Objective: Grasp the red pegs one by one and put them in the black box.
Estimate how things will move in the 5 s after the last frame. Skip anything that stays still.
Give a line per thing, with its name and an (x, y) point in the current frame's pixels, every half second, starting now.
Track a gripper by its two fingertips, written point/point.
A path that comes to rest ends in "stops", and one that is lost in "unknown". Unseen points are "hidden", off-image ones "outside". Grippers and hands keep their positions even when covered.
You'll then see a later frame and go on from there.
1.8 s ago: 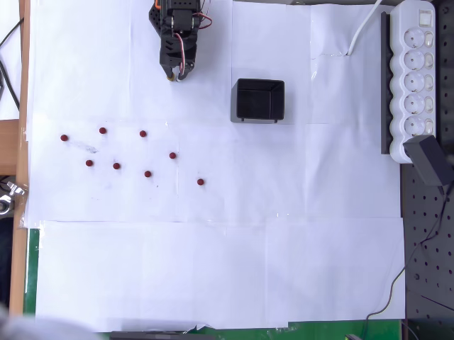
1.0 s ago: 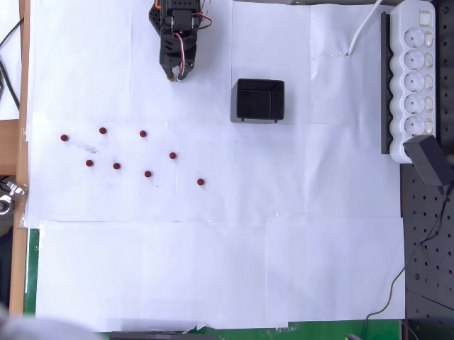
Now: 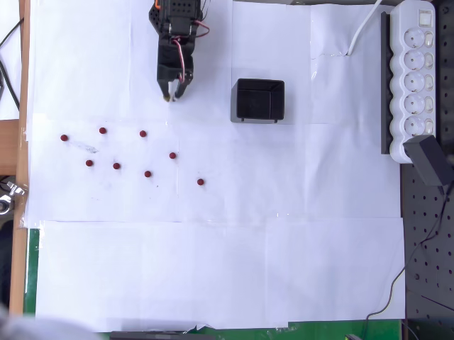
red peg: (172, 155) (172, 155) (172, 155) (172, 155) (172, 155) (172, 155) (171, 155) (176, 151) (210, 132) (244, 113) (256, 108)
black robot gripper: (167, 100)/(175, 100) (168, 111)/(178, 111) (168, 122)/(181, 123) (168, 135)/(184, 136) (166, 149)/(182, 151) (166, 153)/(180, 155) (165, 155)/(177, 156) (171, 152)/(181, 153) (205, 132)/(215, 133) (238, 111)/(249, 113) (250, 104)/(266, 106)

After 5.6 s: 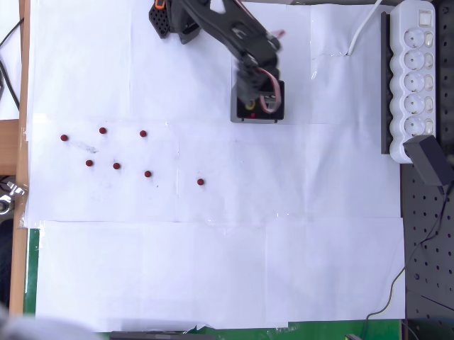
red peg: (143, 133) (143, 133) (143, 133) (143, 133) (143, 133) (143, 133) (143, 133) (182, 120) (244, 107) (255, 102) (249, 98)
black robot gripper: (249, 107)/(270, 107) (163, 111)/(181, 115) (148, 125)/(163, 130) (143, 125)/(158, 129) (139, 129)/(153, 134) (138, 132)/(152, 138) (138, 132)/(147, 136) (176, 119)/(187, 121) (238, 106)/(249, 107) (255, 102)/(272, 104) (206, 107)/(226, 111)

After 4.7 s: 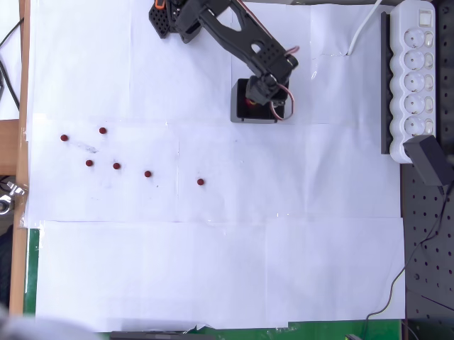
red peg: (103, 130) (103, 130) (103, 130) (103, 130) (102, 132) (100, 135) (99, 135) (99, 135) (99, 135) (100, 133) (127, 119)
black robot gripper: (253, 103)/(273, 105) (175, 110)/(195, 115) (128, 116)/(144, 124) (113, 116)/(127, 127) (105, 126)/(119, 136) (98, 129)/(112, 140) (93, 129)/(107, 141) (92, 130)/(106, 142) (92, 131)/(104, 141) (95, 130)/(104, 136) (123, 117)/(132, 121)

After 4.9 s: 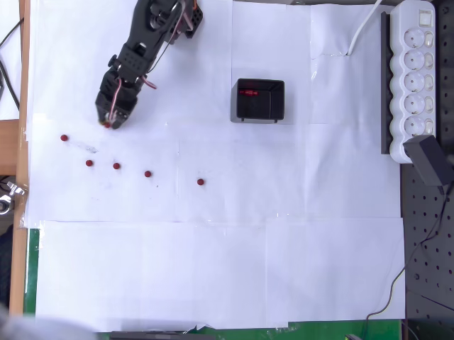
red peg: (249, 93) (249, 93) (249, 93) hidden (248, 102) stops
red peg: (107, 125) (206, 97) (261, 99) (255, 106) (253, 101) stops
black robot gripper: (103, 123)/(112, 127) (201, 97)/(212, 97) (255, 98)/(267, 99) (249, 104)/(268, 105) (206, 102)/(226, 105) (111, 104)/(125, 113) (92, 115)/(105, 124) (74, 125)/(85, 136) (61, 133)/(72, 144) stops

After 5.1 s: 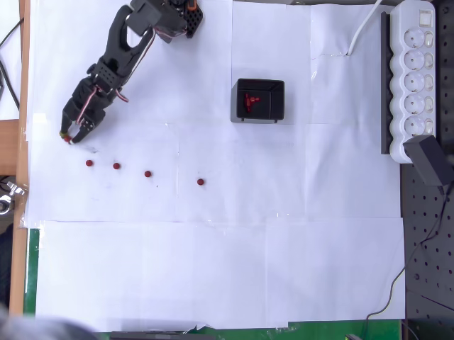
red peg: (67, 139) (140, 116) (240, 111) hidden (245, 103) stops
black robot gripper: (63, 135)/(71, 142) (135, 115)/(145, 119) (235, 110)/(246, 111) (256, 103)/(271, 104) (246, 104)/(268, 106) (198, 117)/(221, 120) (170, 141)/(192, 144) (176, 159)/(197, 160) (183, 172)/(203, 170) (188, 180)/(208, 178) (193, 184)/(212, 182)

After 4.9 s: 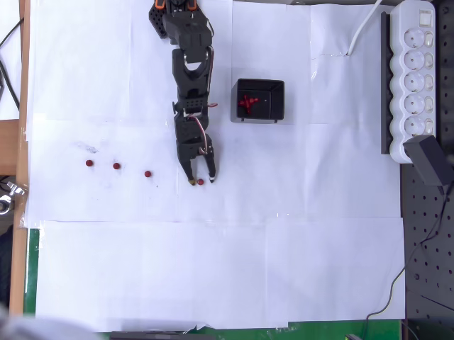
red peg: (201, 182) (201, 182) (203, 180) (206, 162) (244, 116) (261, 106) hidden (253, 105) stops
black robot gripper: (193, 184)/(211, 182) (195, 185)/(213, 183) (198, 182)/(208, 181) (201, 163)/(211, 162) (239, 117)/(250, 116) (255, 105)/(267, 106) (250, 106)/(269, 108) (214, 125)/(238, 126) (165, 141)/(186, 144) (151, 157)/(171, 162) (149, 164)/(168, 169)

